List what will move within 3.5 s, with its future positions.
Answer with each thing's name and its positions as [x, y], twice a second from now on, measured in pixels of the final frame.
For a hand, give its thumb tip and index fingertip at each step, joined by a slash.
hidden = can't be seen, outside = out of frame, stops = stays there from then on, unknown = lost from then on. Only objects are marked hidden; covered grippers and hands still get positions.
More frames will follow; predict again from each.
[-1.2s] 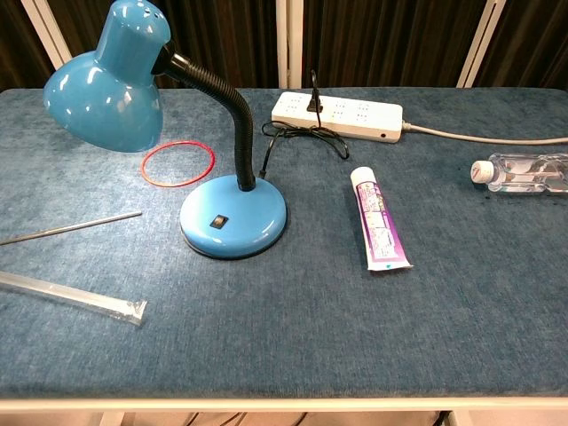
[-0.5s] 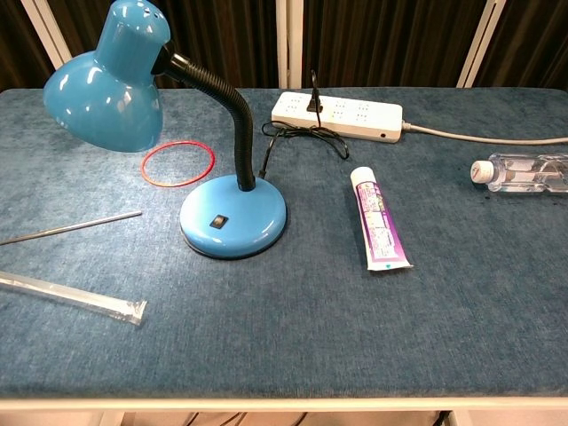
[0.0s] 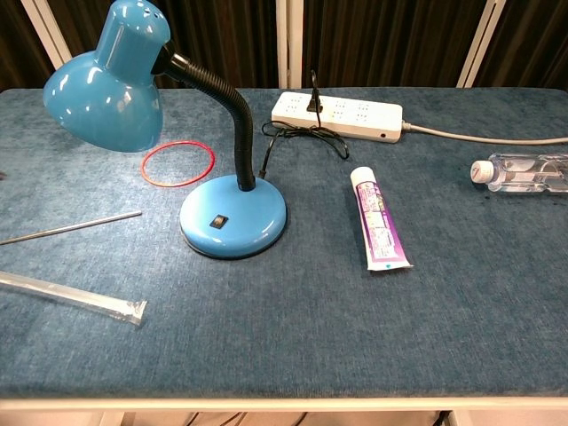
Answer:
left robot hand: [0, 271]/[5, 176] [78, 275]/[136, 201] [153, 277]/[207, 211] [170, 279]/[223, 219] [173, 277]/[225, 218] [164, 270]/[216, 208] [148, 257]/[200, 192] outside

